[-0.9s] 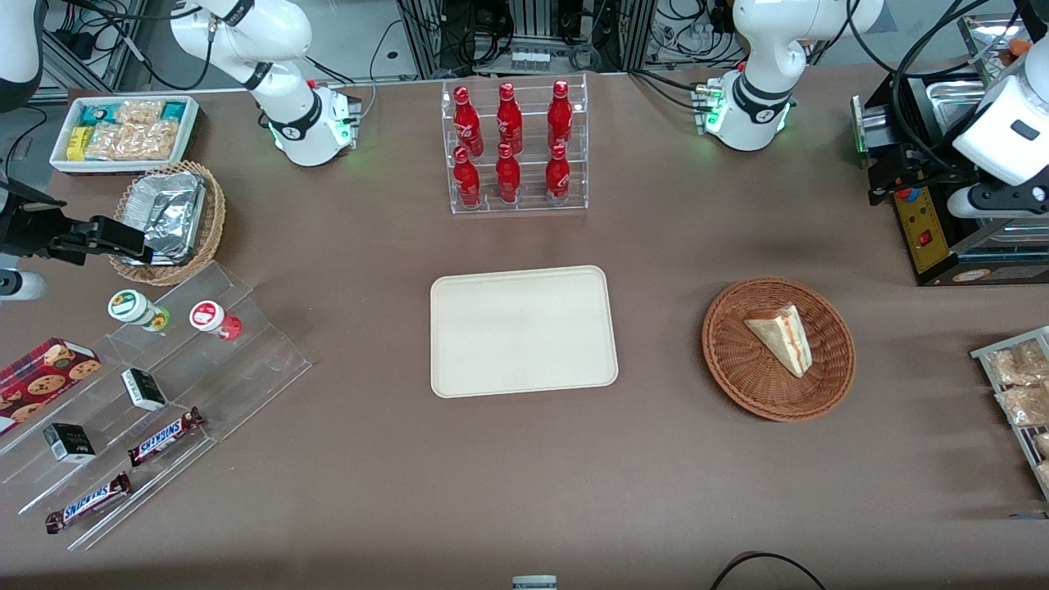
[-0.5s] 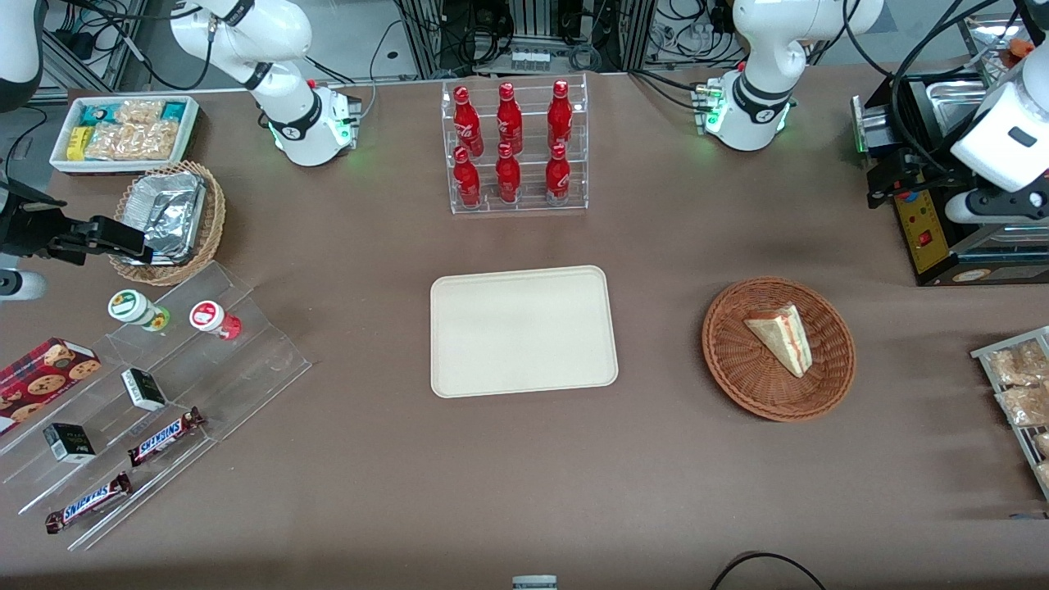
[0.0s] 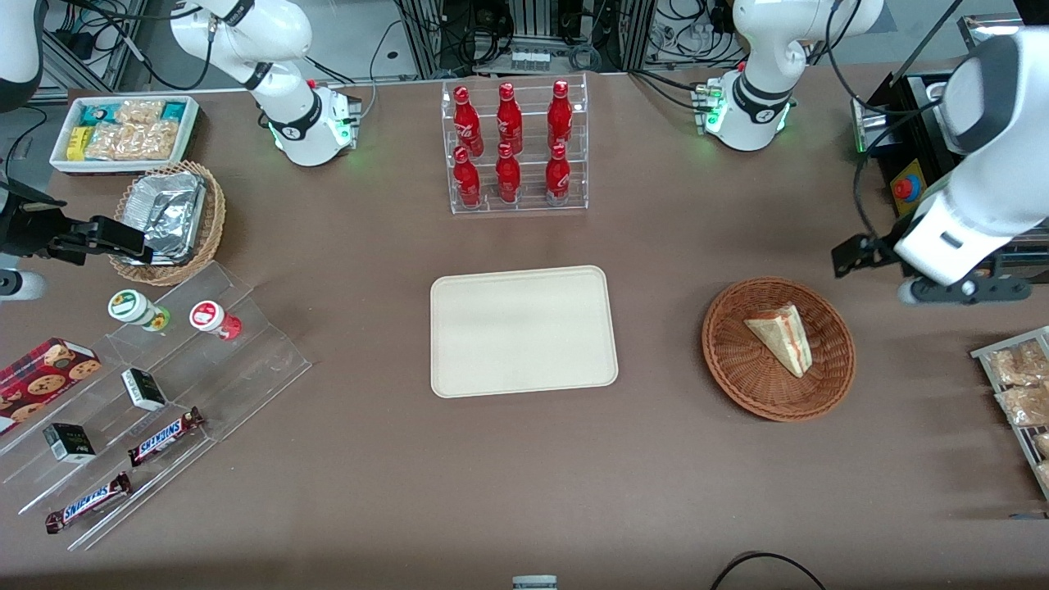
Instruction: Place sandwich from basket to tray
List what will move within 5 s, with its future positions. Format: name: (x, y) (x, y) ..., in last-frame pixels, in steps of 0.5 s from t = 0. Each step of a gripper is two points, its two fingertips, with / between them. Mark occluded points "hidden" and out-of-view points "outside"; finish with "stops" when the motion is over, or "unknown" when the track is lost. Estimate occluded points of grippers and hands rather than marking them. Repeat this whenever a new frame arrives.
triangular wrapped sandwich: (783, 338) (783, 338) (783, 338) (783, 338) (769, 334) (753, 330) (738, 326) (656, 322) (570, 317) (527, 313) (526, 310)
gripper: (840, 272)/(902, 270) (804, 315)/(850, 296) (782, 330)/(820, 309) (772, 335)/(810, 314) (770, 338)/(797, 323) (780, 337)/(790, 331) (738, 311)/(748, 308) (598, 284)/(606, 283) (536, 291)/(544, 291) (526, 298)/(533, 298) (522, 298)/(530, 298)

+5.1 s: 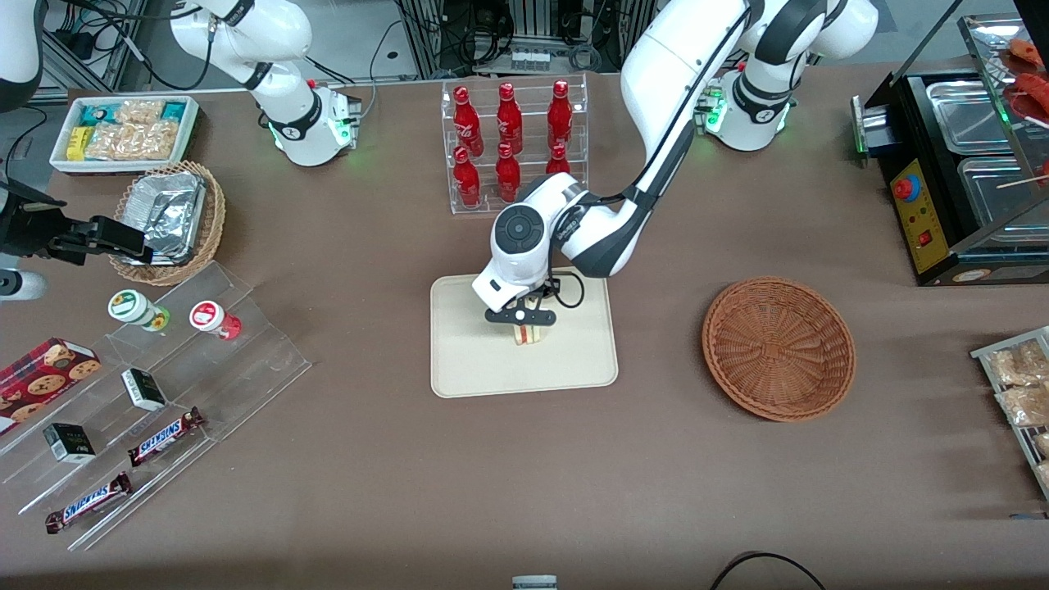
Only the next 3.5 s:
gripper: (519, 298)/(532, 298) (502, 302)/(545, 302) (579, 297)/(632, 281) (682, 281)/(740, 266) (804, 237)/(868, 230) (845, 205)/(912, 203) (861, 236)/(929, 234) (882, 233)/(952, 230)

